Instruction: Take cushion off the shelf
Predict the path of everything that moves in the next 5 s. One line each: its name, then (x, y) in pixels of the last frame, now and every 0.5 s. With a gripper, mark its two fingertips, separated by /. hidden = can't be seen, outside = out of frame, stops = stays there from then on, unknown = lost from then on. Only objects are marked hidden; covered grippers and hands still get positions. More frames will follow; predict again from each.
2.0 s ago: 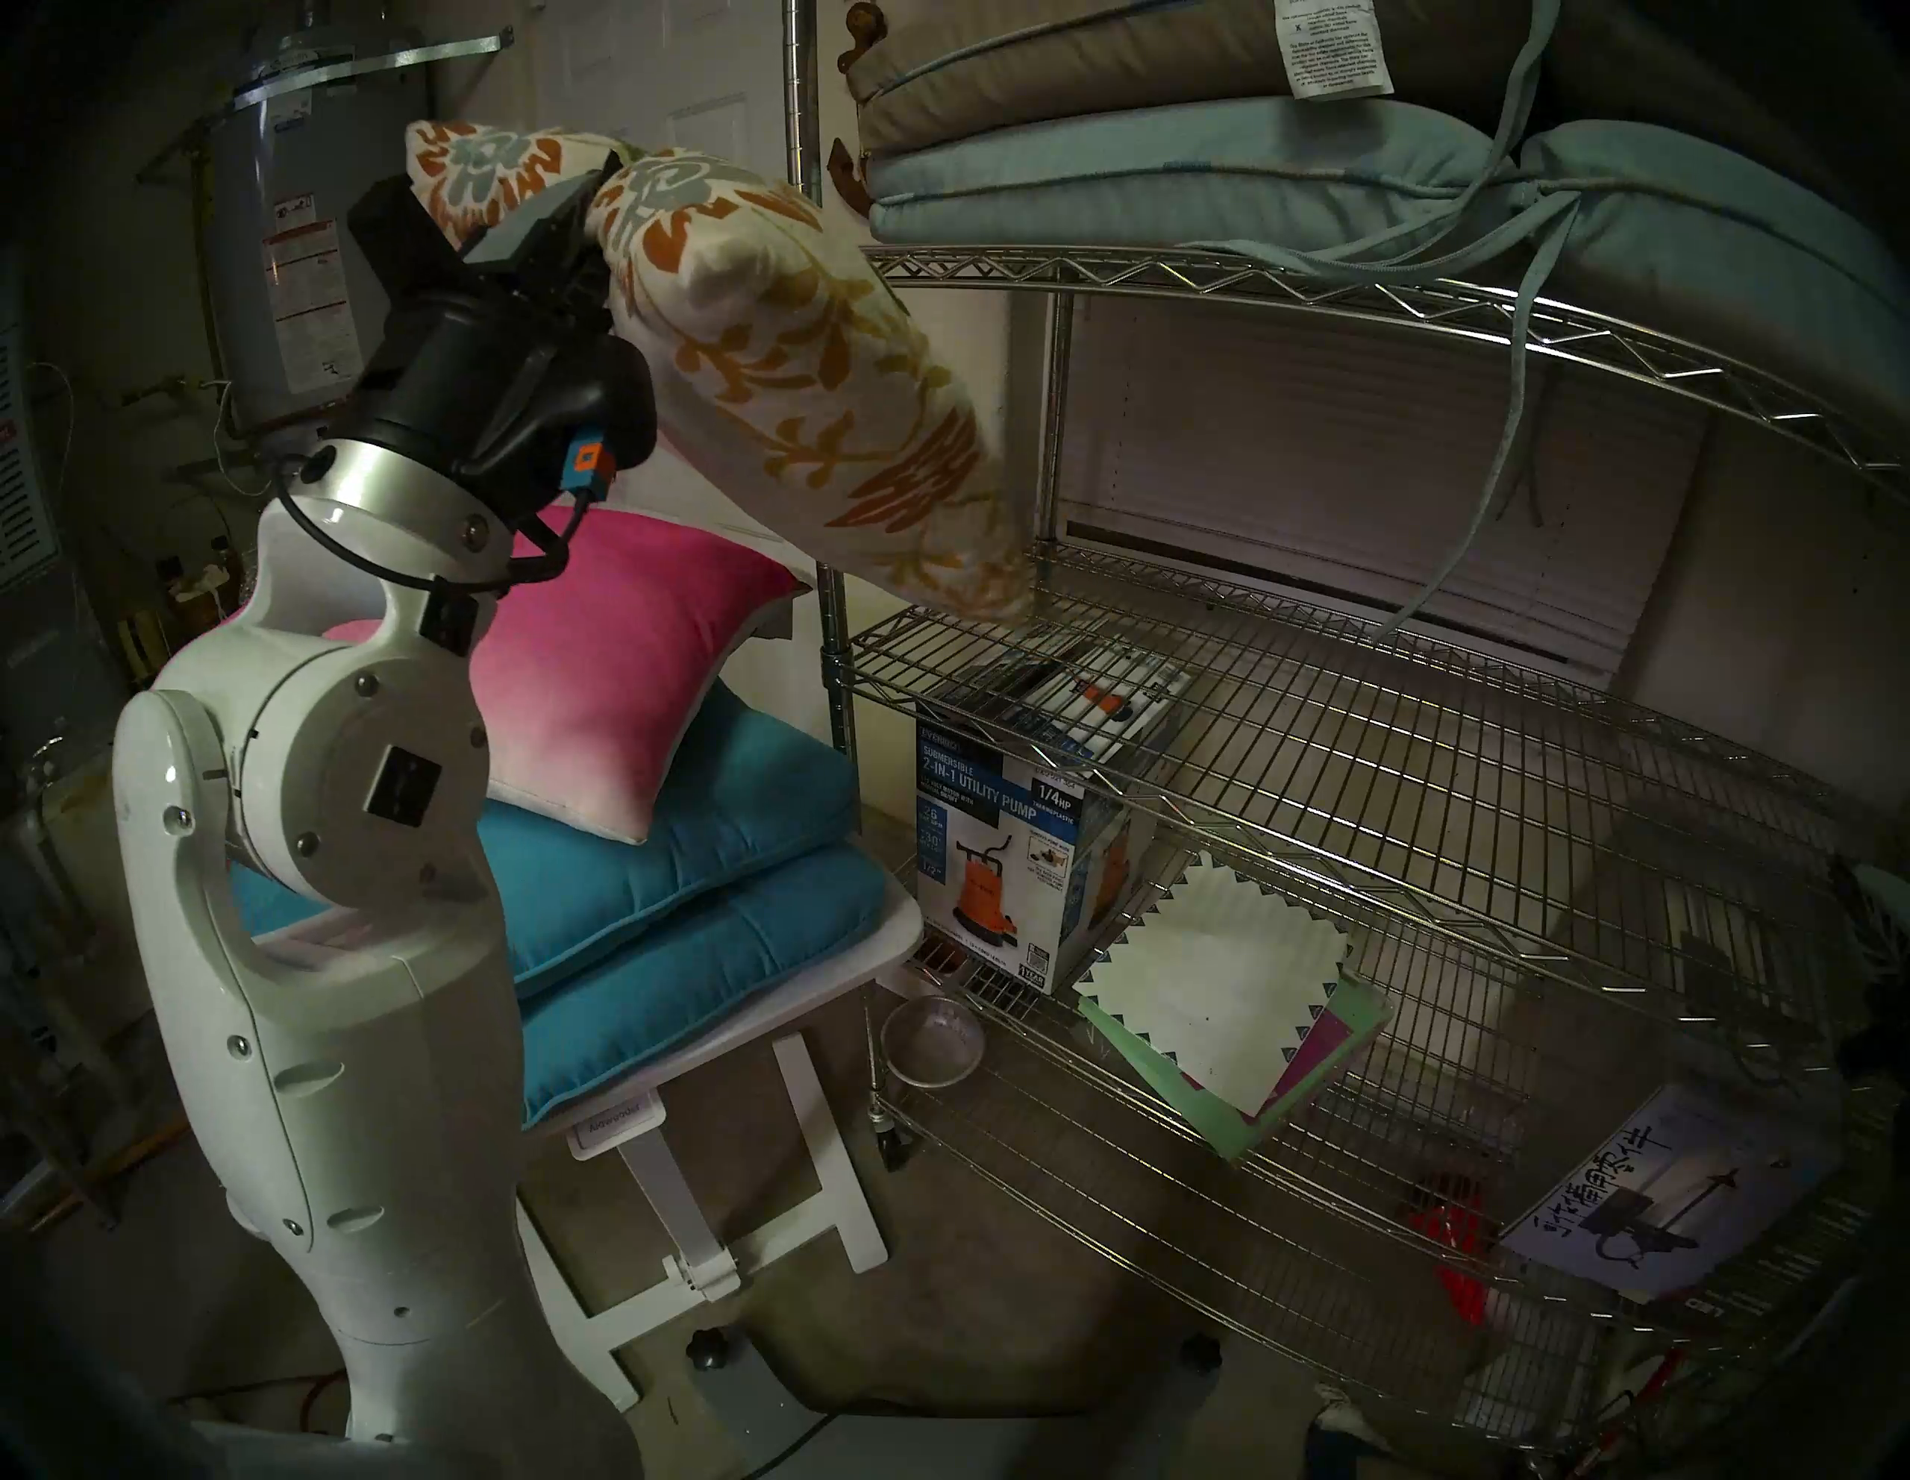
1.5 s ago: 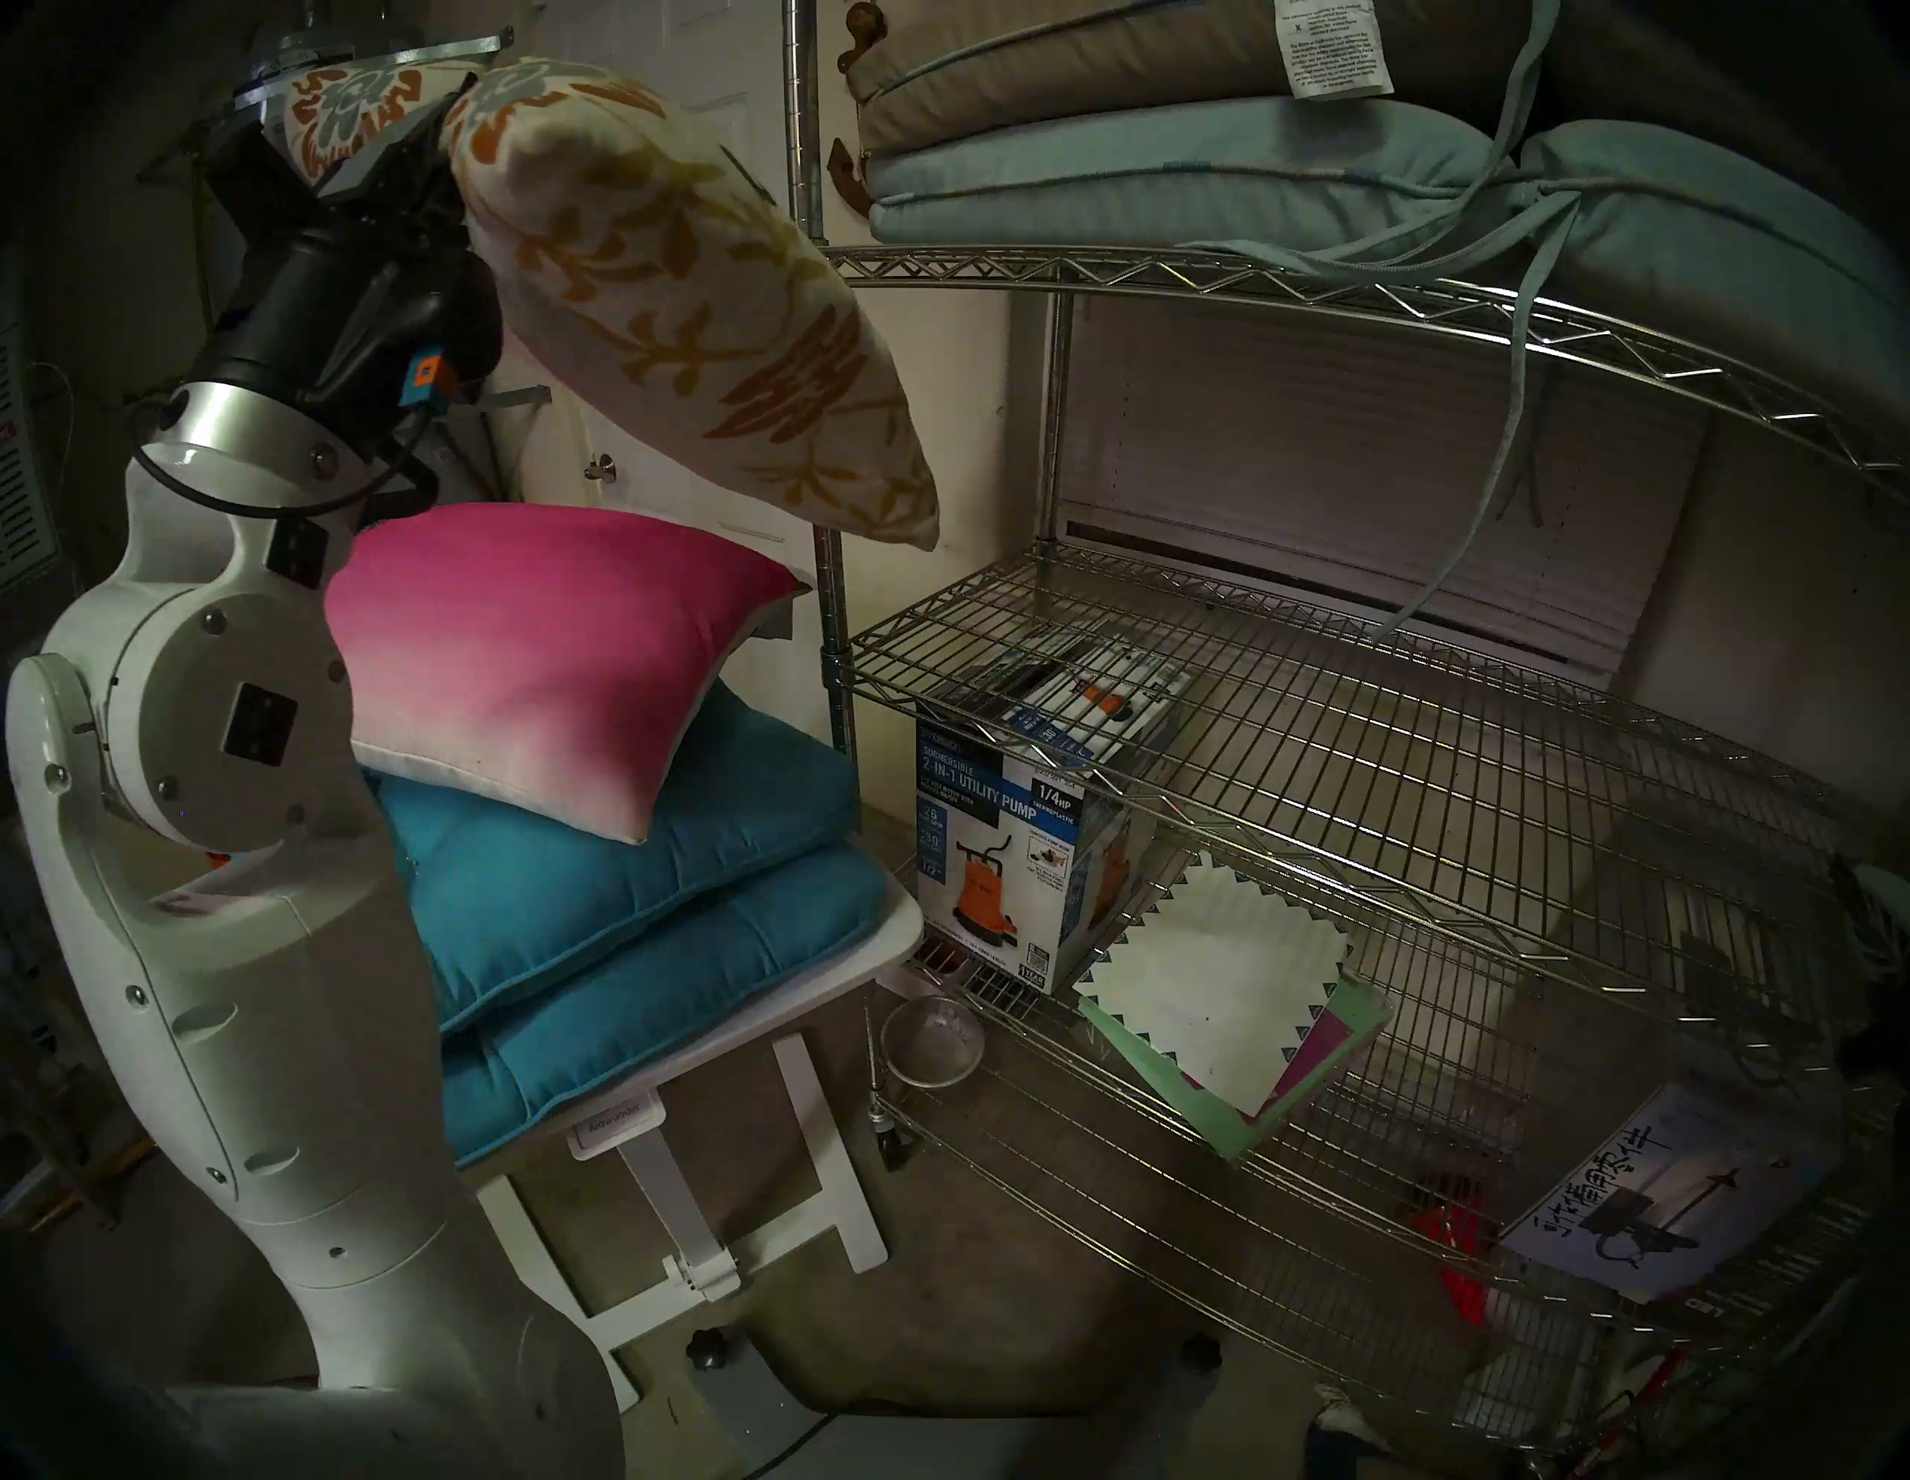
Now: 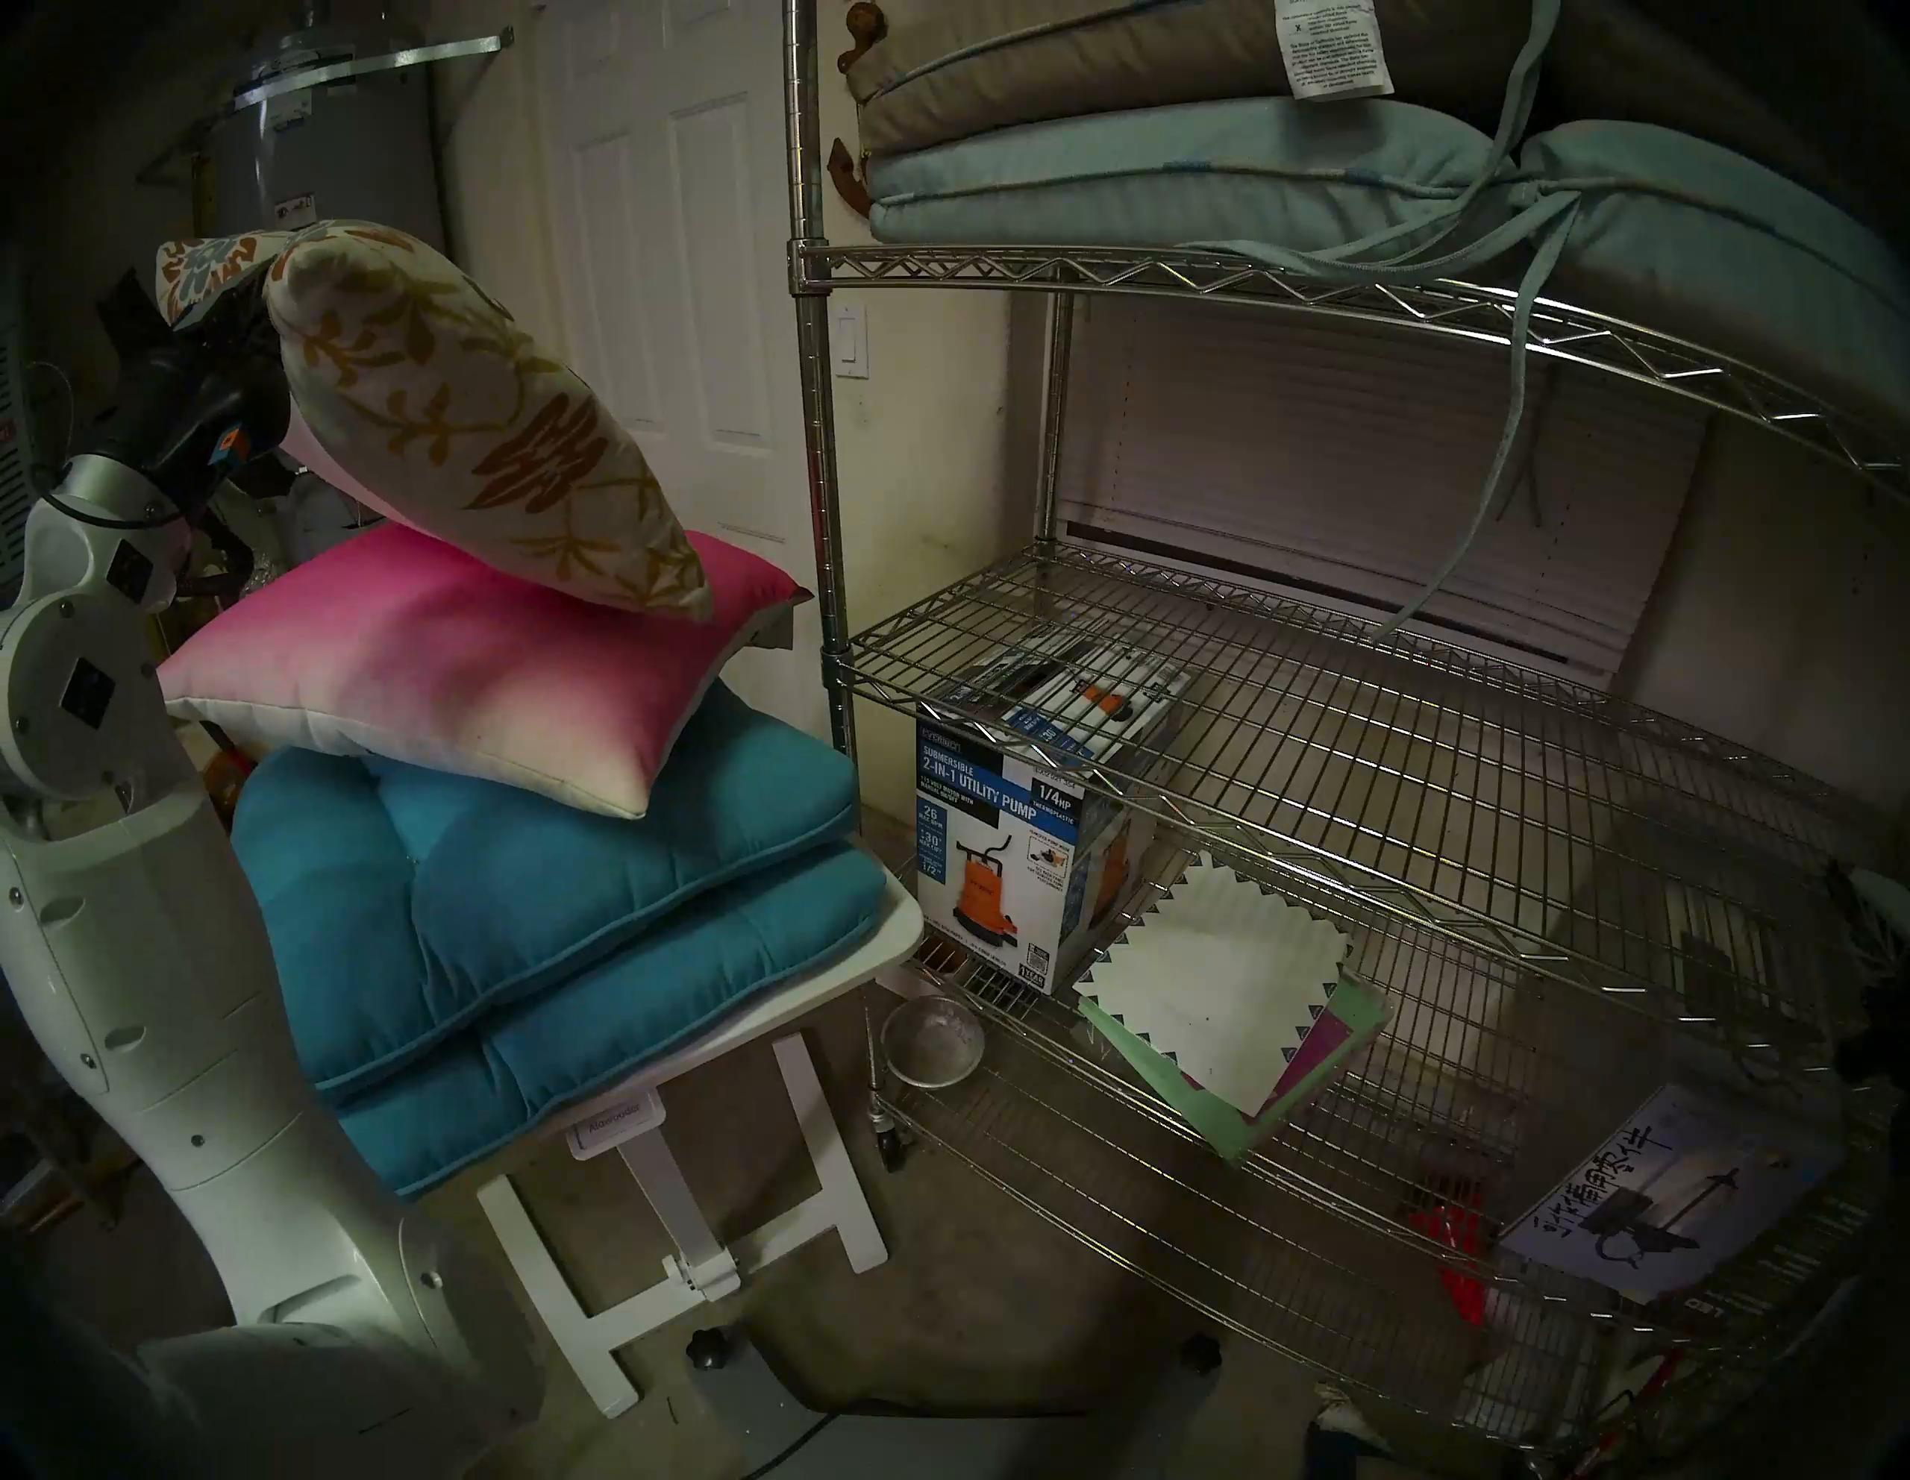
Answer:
floral print cushion: (442, 415) (464, 396) (474, 376) (475, 372) (483, 377) (489, 375) (454, 404) (411, 461) (380, 505) (364, 537) (358, 551)
robot's left gripper: (289, 269)/(293, 276) (319, 245)/(322, 253) (344, 215)/(347, 222) (340, 222)/(343, 229) (360, 231)/(364, 239) (381, 215)/(384, 223) (318, 292)/(323, 299) (262, 413)/(269, 420) (220, 510)/(226, 516) (187, 584)/(194, 590) (186, 616)/(193, 622)

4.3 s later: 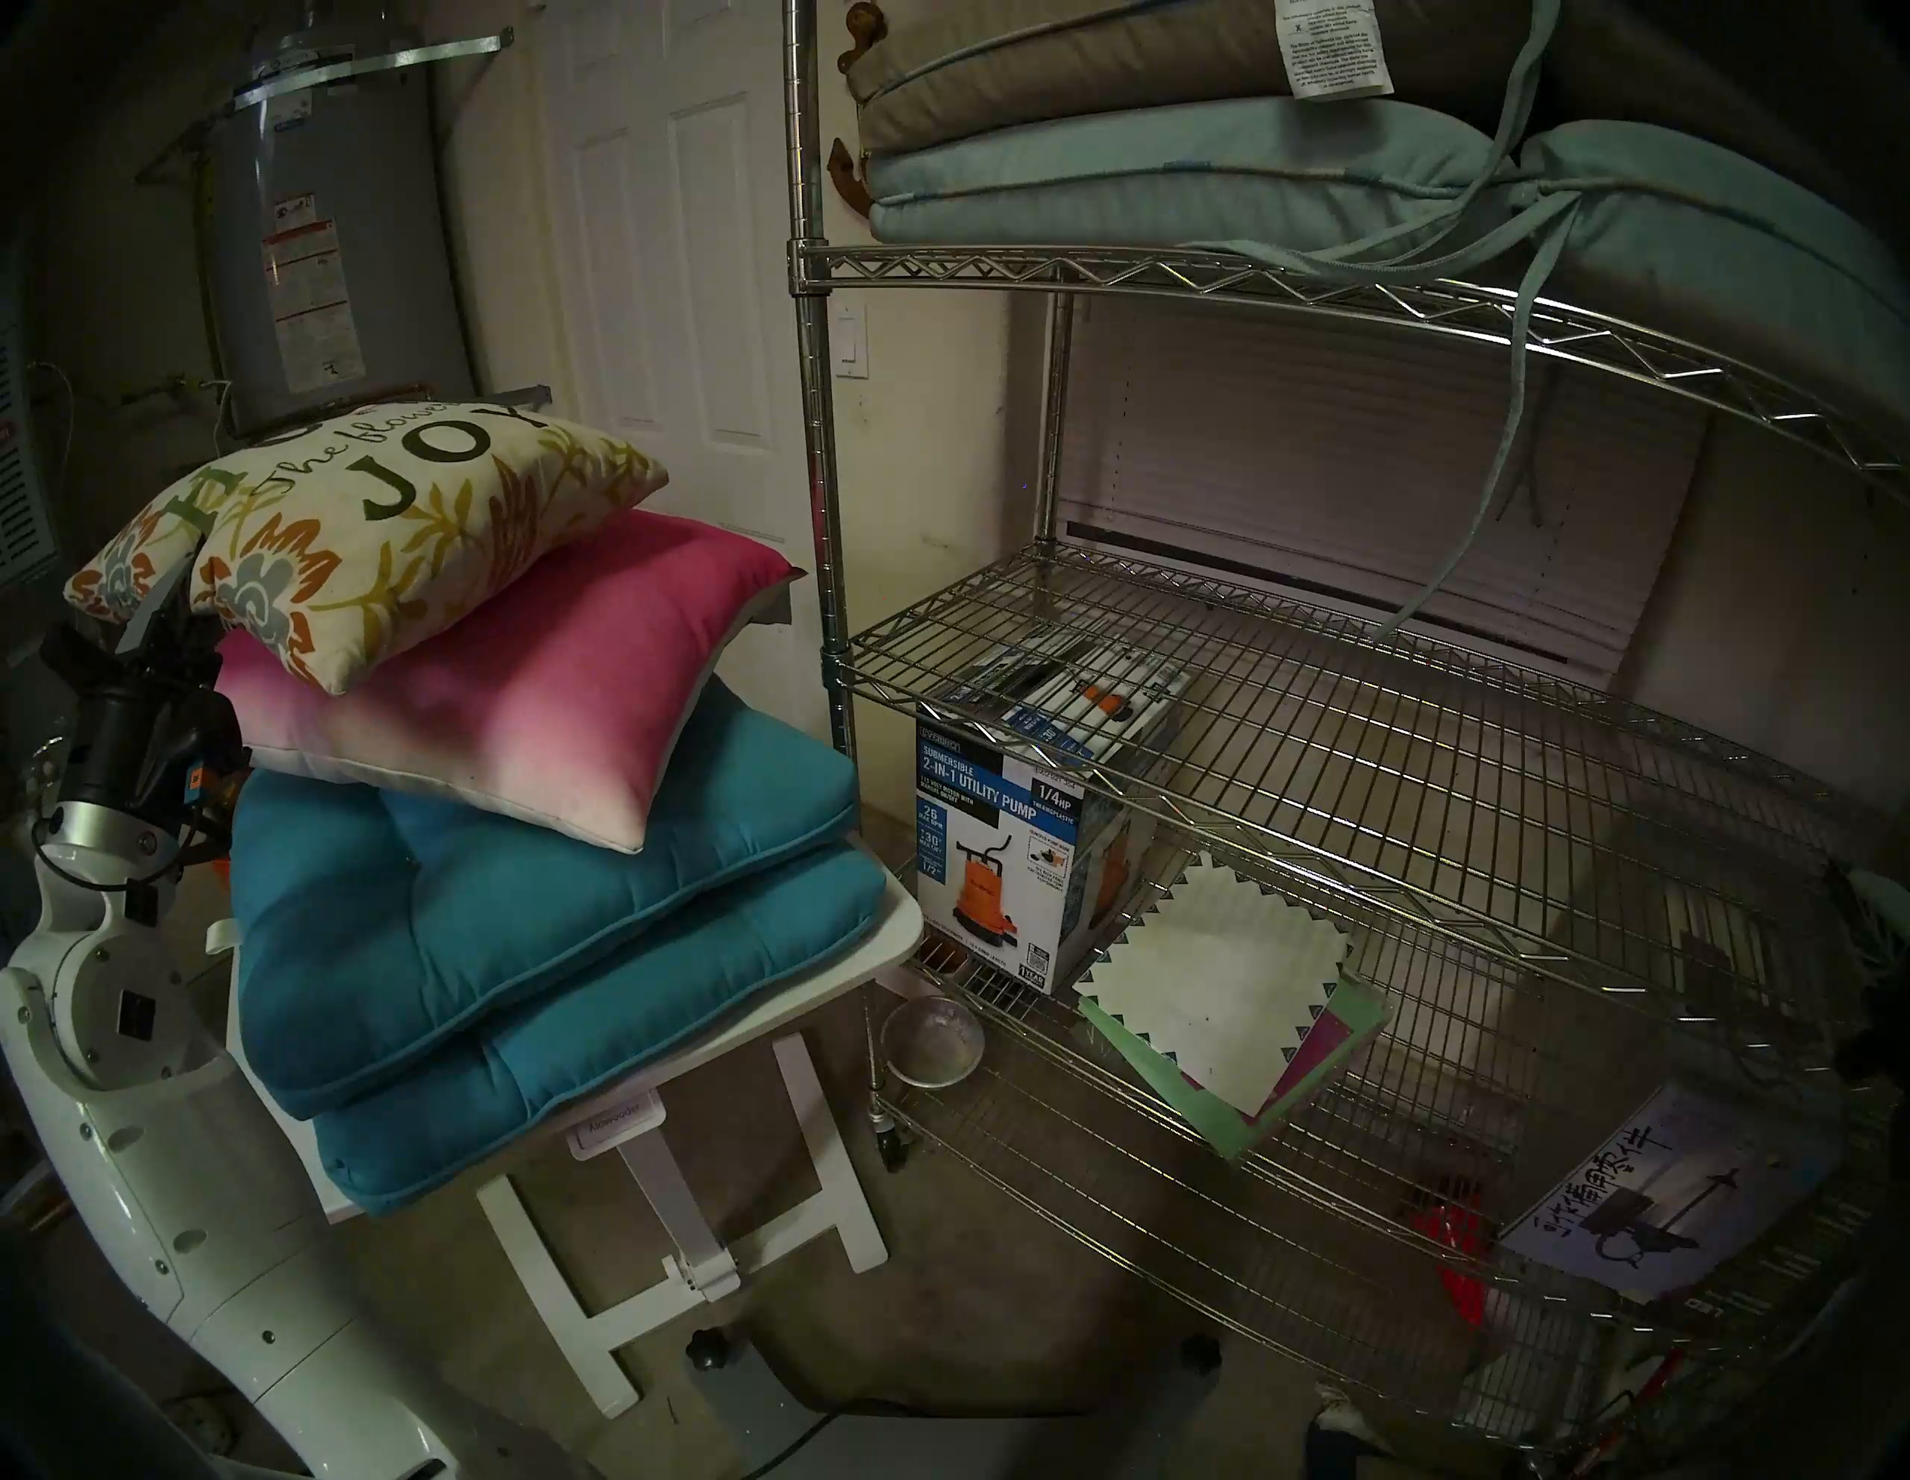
robot's left gripper: (195, 560)/(202, 566) (185, 608)/(192, 615) (181, 612)/(195, 625) (154, 566)/(233, 638) (158, 562)/(238, 637) (162, 582)/(244, 665) (168, 599)/(255, 688) (177, 645)/(267, 738) (207, 678)/(302, 771) (251, 682)/(353, 778) (299, 693)/(406, 789)

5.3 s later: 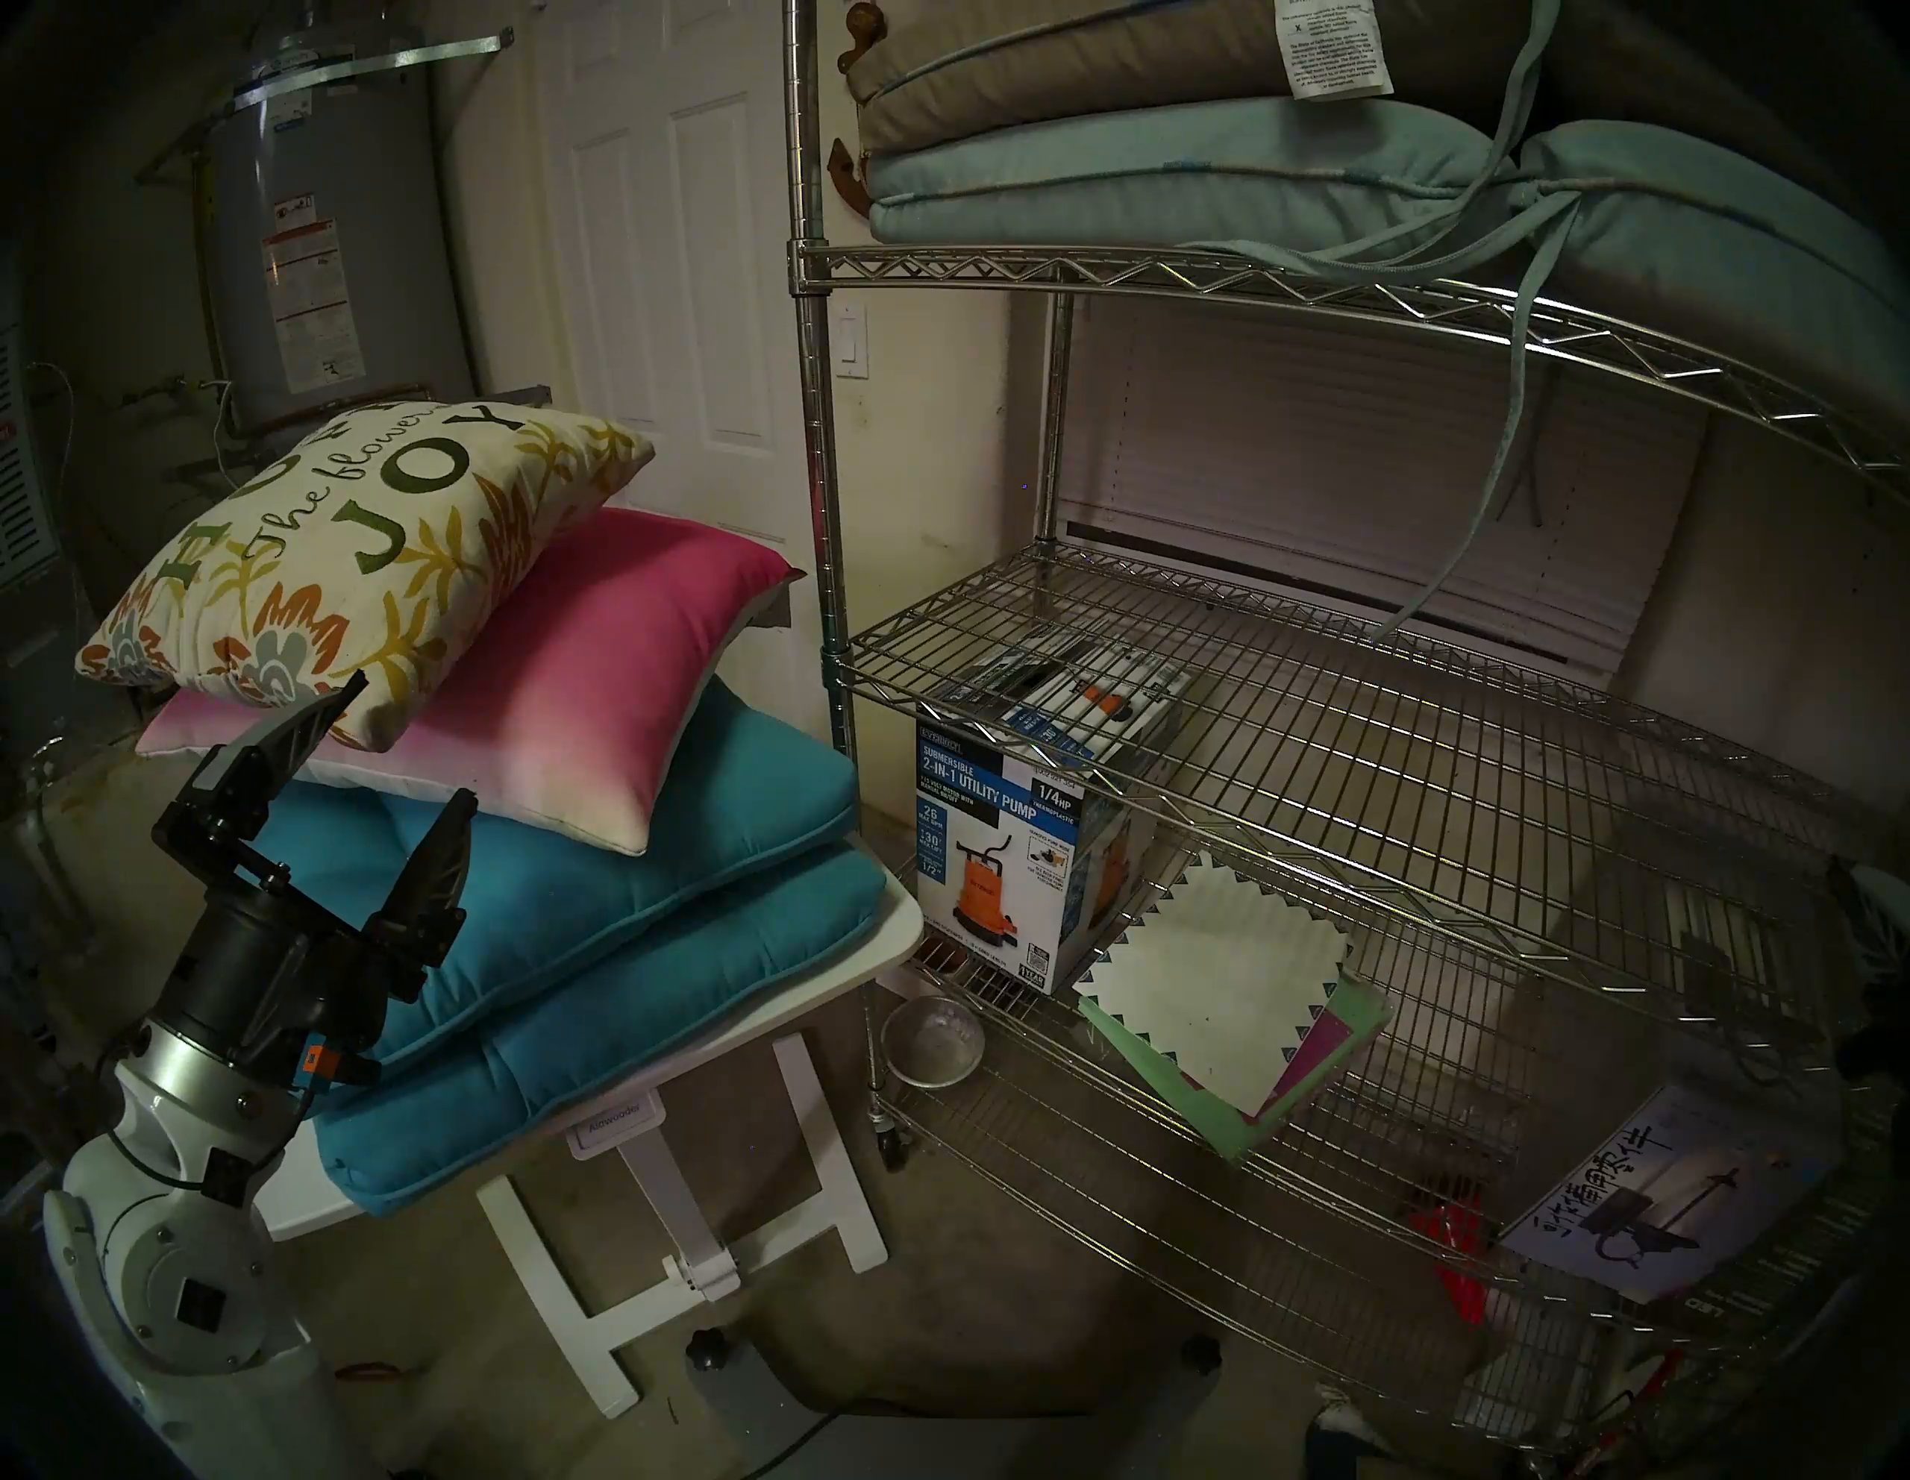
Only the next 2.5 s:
robot's left gripper: (355, 695)/(463, 792) (461, 683)/(564, 784) (532, 605)/(622, 713) (601, 515)/(678, 632) (627, 469)/(697, 588) (631, 453)/(699, 572)

